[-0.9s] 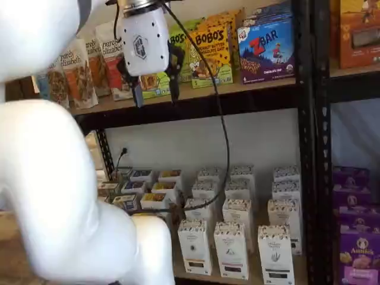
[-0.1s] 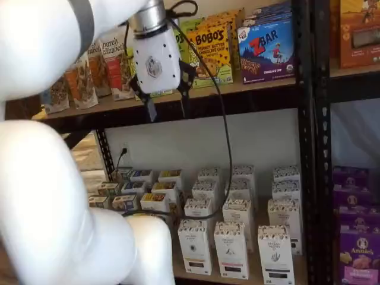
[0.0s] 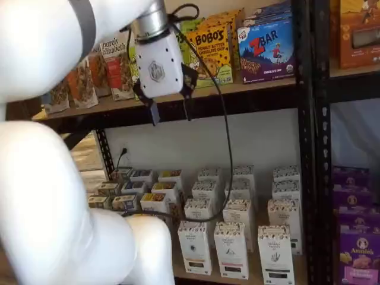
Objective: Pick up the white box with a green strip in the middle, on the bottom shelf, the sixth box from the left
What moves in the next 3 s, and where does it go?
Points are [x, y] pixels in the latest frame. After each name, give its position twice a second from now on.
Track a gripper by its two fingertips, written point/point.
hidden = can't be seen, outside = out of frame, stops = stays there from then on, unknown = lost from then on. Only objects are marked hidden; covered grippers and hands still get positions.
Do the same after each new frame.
gripper: [158, 121]/[189, 115] [173, 146]/[203, 142] [191, 177]/[219, 174] [203, 196]/[230, 194] [214, 211]/[241, 209] [217, 220]/[243, 218] [223, 224]/[248, 222]

